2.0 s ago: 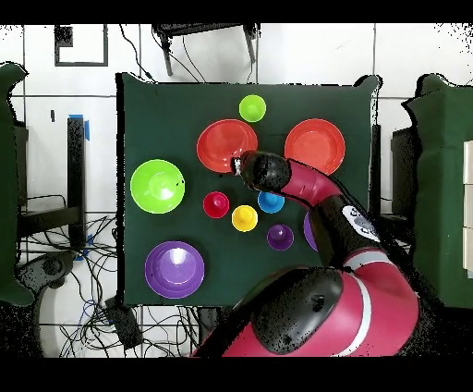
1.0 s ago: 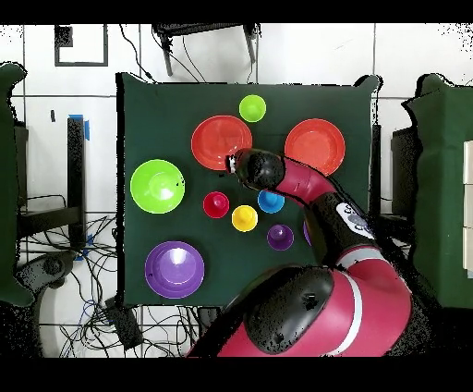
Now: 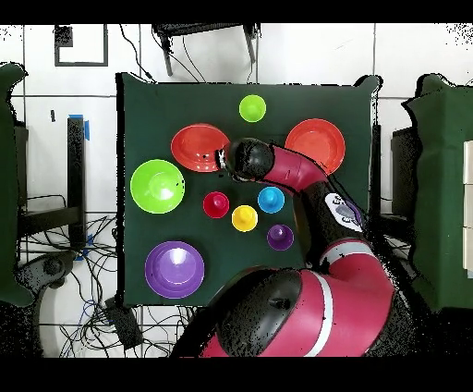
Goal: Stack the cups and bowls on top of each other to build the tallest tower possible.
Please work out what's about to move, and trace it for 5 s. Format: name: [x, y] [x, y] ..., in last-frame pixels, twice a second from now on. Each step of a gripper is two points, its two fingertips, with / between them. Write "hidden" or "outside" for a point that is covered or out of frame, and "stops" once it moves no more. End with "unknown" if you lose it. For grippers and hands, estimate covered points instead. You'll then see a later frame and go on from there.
red bowl: [201, 148] [200, 148] [195, 146] [191, 152] [206, 145] [215, 144] [216, 145] [218, 151] [219, 157] [219, 161] [222, 160]
gripper: [227, 155]/[229, 154] [227, 154]/[229, 154] [223, 154]/[224, 154] [220, 152]/[220, 152] [234, 149]/[234, 149] [244, 147]/[244, 147] [244, 150]/[244, 150] [244, 158]/[244, 158] [246, 168]/[246, 168] [245, 170]/[245, 170] [243, 175]/[246, 174]

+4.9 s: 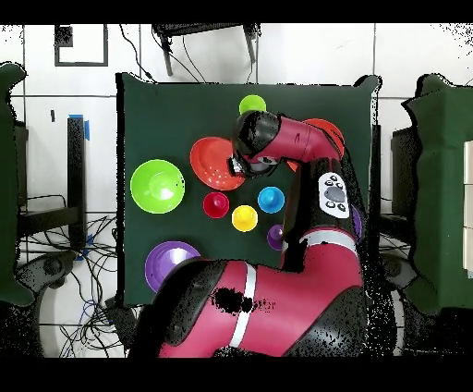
red bowl: [219, 163] [234, 146] [230, 148] [228, 149] [228, 147] [228, 142] stops
gripper: [243, 175]/[246, 174] [236, 181]/[249, 178] [234, 187]/[247, 185] [234, 186]/[246, 183] [234, 181]/[247, 179] [236, 175]/[249, 171] [237, 173]/[251, 170] [246, 175]/[260, 171] [253, 154]/[267, 151] [259, 132]/[274, 132] [264, 130]/[278, 130]

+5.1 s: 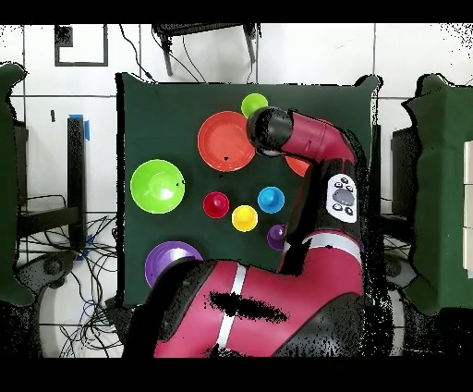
gripper: [265, 134]/[279, 134] [261, 143]/[275, 143] [258, 149]/[272, 149] [257, 149]/[271, 150] [257, 145]/[271, 145] [258, 139]/[272, 139] [256, 131]/[270, 131] [254, 131]/[269, 131] [253, 133]/[267, 133] [249, 136]/[263, 136] [244, 142]/[258, 142]

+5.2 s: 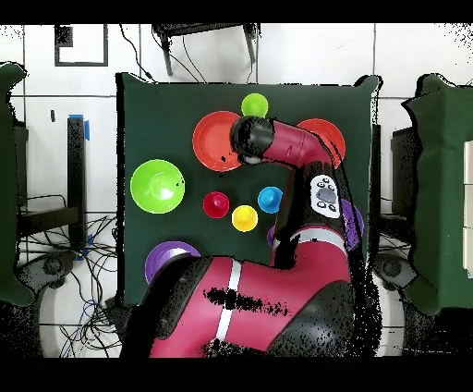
red bowl: [222, 141] [223, 141] [225, 141] [225, 141] [225, 141] [223, 143] [219, 152] [213, 158] [205, 158] [200, 153] [200, 144]
gripper: [244, 143]/[257, 143] [242, 149]/[256, 149] [247, 146]/[251, 146] [247, 144]/[251, 144] [247, 144]/[251, 144] [246, 150]/[249, 150] [242, 158]/[245, 158] [238, 162]/[239, 162] [229, 157]/[229, 157] [225, 156]/[225, 156] [225, 151]/[225, 151]

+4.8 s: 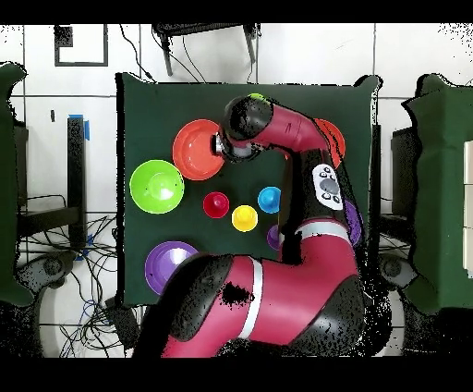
red bowl: [200, 149] [202, 136] [196, 118] [191, 115] [192, 115] [202, 110] [198, 100] [183, 94] [184, 92] [190, 89] [190, 87]
gripper: [225, 154]/[225, 154] [227, 141]/[227, 141] [222, 123]/[222, 123] [216, 119]/[216, 119] [219, 121]/[219, 121] [230, 116]/[230, 116] [222, 105]/[222, 105] [208, 100]/[208, 100] [213, 99]/[213, 99] [219, 95]/[219, 95] [219, 91]/[219, 91]

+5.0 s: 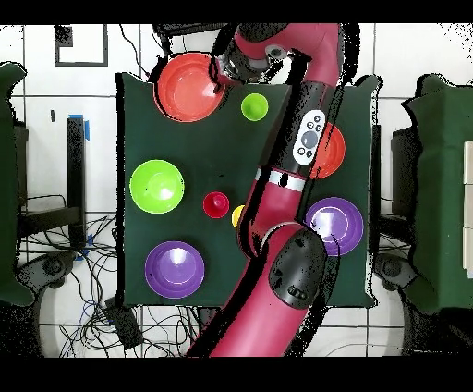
red bowl: [190, 87] [191, 86] [195, 81] [203, 77] [211, 72] [218, 70] [229, 70] [229, 79] [227, 93] [227, 97] [228, 98]
gripper: [219, 91]/[219, 91] [219, 85]/[219, 85] [224, 77]/[224, 77] [232, 70]/[232, 70] [240, 64]/[240, 64] [247, 60]/[247, 60] [257, 60]/[257, 60] [256, 69]/[256, 69] [254, 84]/[254, 84] stops

